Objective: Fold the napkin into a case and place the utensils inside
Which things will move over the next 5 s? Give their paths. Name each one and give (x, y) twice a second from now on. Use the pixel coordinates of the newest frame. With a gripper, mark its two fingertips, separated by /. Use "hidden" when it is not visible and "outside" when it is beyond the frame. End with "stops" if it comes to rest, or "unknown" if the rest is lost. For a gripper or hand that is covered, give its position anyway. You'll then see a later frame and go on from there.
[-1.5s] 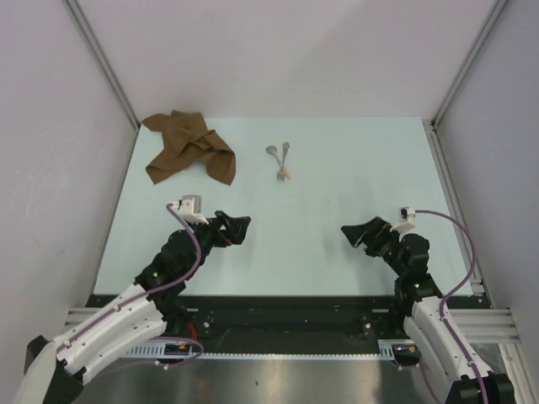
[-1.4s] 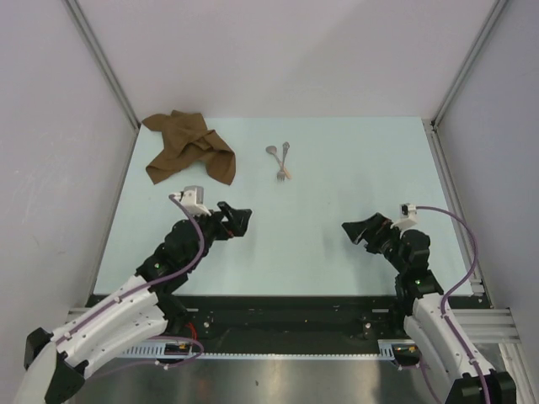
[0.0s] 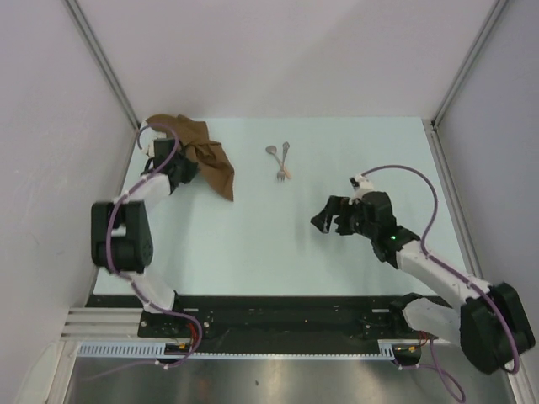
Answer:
brown napkin: (194, 152) (198, 167) (203, 183) (206, 195) (195, 203) (175, 216) (151, 228) (209, 243) (231, 247) stops
robot's left gripper: (200, 168)/(200, 168) (210, 254)/(226, 240) (169, 235)/(184, 212) (147, 229)/(157, 205) (153, 216)/(156, 212) (138, 185)/(138, 185) (40, 153)/(40, 153) (154, 110)/(154, 110) (186, 124)/(193, 120) (234, 182)/(242, 179) (226, 186)/(233, 183)
robot's right gripper: (312, 220)/(333, 220) (262, 238)/(284, 233) (251, 235)/(272, 238) (250, 238)/(267, 240) (248, 236)/(259, 238) (250, 244)/(250, 244) (237, 255)/(237, 255) (282, 194)/(282, 194) (295, 191)/(295, 191) (298, 209)/(313, 210) (266, 159)/(269, 159)

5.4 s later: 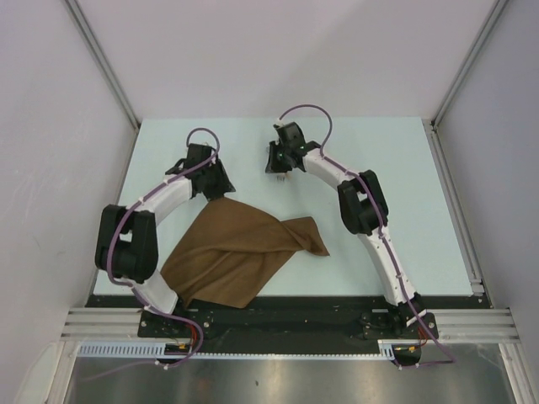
brown napkin: (234, 250) (234, 250) (234, 250) (234, 250) (234, 250) (233, 248) (227, 242) (215, 216) (212, 224) (221, 219) (229, 208)
spoon with orange handle: (279, 162) (289, 156) (300, 151) (307, 147) stops
silver fork: (283, 162) hidden hidden (312, 146) stops
robot's left gripper: (225, 194)/(234, 190) (222, 196)/(233, 191) (209, 193)/(224, 188) (212, 195)/(219, 193) (218, 196)/(218, 196) (218, 186)/(218, 186) (213, 173)/(213, 173) (157, 137)/(157, 137) (78, 151)/(78, 151) (127, 105)/(127, 105) (139, 141)/(143, 138)
robot's right gripper: (268, 171)/(269, 171) (289, 163)/(290, 163) (298, 150)/(303, 150) (292, 172)/(311, 172) (323, 231)/(346, 235) (316, 246)/(334, 251) (316, 248)/(316, 248) (298, 200)/(298, 200) (292, 214)/(292, 214) (279, 134)/(279, 134) (272, 128)/(290, 133)

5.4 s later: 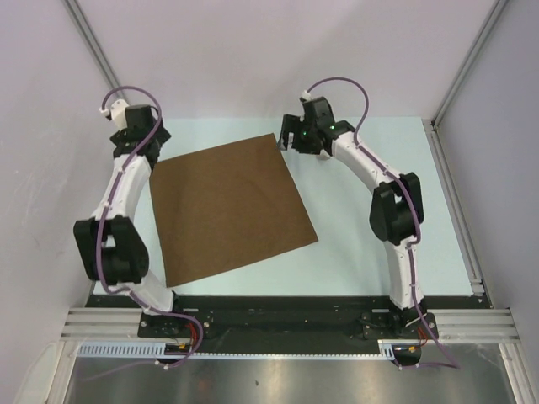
robot's left gripper: (141, 152)/(158, 136) (161, 235)/(177, 219) (167, 249)/(182, 232) (163, 260)/(180, 241) (169, 278)/(172, 274) (165, 290)/(170, 282) (166, 291)/(171, 282) (171, 281)/(171, 281) (163, 261)/(163, 261) (150, 265)/(150, 265) (130, 243)/(130, 243)
robot's right gripper: (278, 149)/(299, 152) (308, 220)/(328, 222) (312, 232)/(325, 234) (310, 235)/(317, 237) (310, 233)/(310, 233) (308, 228)/(308, 228) (309, 229)/(309, 229) (310, 228)/(310, 228) (308, 223)/(308, 223) (308, 234)/(308, 234) (306, 222)/(306, 222)

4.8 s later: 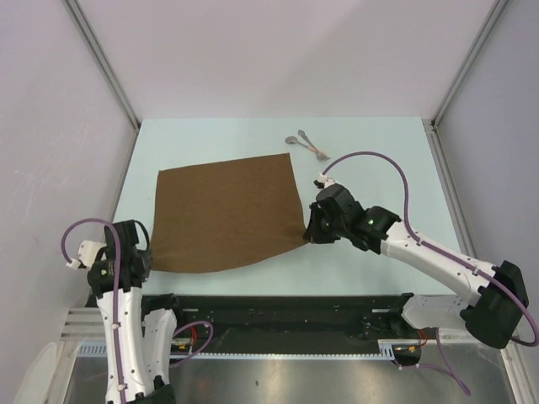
brown napkin: (227, 215) (209, 208) (194, 220) (220, 215) (231, 215) (231, 220) (230, 223) (230, 226) stops
robot's left gripper: (143, 265)/(143, 265) (95, 200)/(95, 200) (52, 152)/(52, 152) (137, 119)/(137, 119) (176, 134)/(176, 134) (162, 160)/(162, 160) (152, 215)/(152, 215) (149, 229)/(149, 229) (149, 240)/(149, 240) stops
robot's right gripper: (306, 236)/(306, 236) (304, 191)/(304, 191) (317, 187)/(317, 187) (317, 147)/(317, 147) (309, 158)/(309, 158) (293, 192)/(293, 192) (294, 231)/(294, 231) (292, 242)/(292, 242) (292, 253)/(292, 253) (292, 258)/(292, 258) (292, 262)/(292, 262)

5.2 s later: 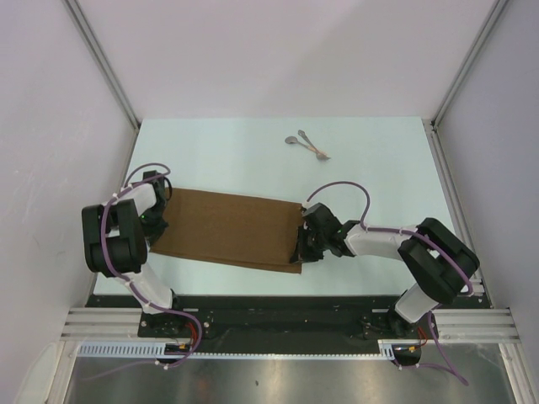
robot's left gripper: (149, 244)/(149, 244) (146, 243)/(146, 243) (148, 247)/(148, 247) (147, 247)/(147, 247) (146, 248)/(147, 247) (141, 240)/(152, 232) (178, 232)/(188, 226) (189, 216)/(198, 210) (201, 202)/(205, 199) (190, 201)/(195, 195) (175, 197)/(177, 194)
robot's right gripper: (292, 262)/(292, 262) (293, 260)/(293, 260) (294, 264)/(294, 264) (293, 265)/(293, 265) (291, 264)/(294, 264) (292, 264)/(296, 264) (300, 266)/(300, 266) (306, 244)/(323, 245) (288, 205)/(288, 205) (298, 207)/(298, 207) (295, 204)/(295, 204)

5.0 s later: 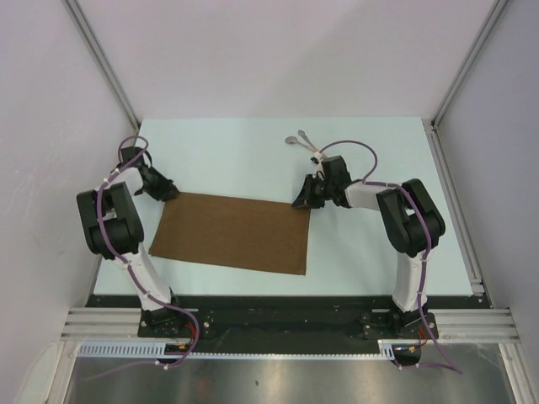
brown napkin: (232, 233) (232, 233) (232, 233) (232, 233) (232, 233) (233, 233) (235, 232) (237, 232) (237, 231) (248, 232) (269, 234)
robot's left gripper: (177, 195)/(179, 192) (172, 192)/(175, 188) (227, 195)/(227, 195) (230, 199)/(230, 199) (214, 196)/(214, 196) (192, 190)/(192, 190) (167, 189)/(167, 189) (186, 163)/(194, 159) (213, 210)/(222, 209) (210, 213)/(221, 213) (227, 218)/(237, 218)
robot's right gripper: (294, 205)/(294, 205) (299, 202)/(300, 202) (257, 198)/(266, 198) (258, 201)/(260, 201) (302, 196)/(304, 197) (280, 194)/(284, 195) (306, 201)/(310, 203) (305, 215)/(321, 219) (304, 238)/(314, 240) (306, 239)/(306, 239) (368, 234)/(368, 234)

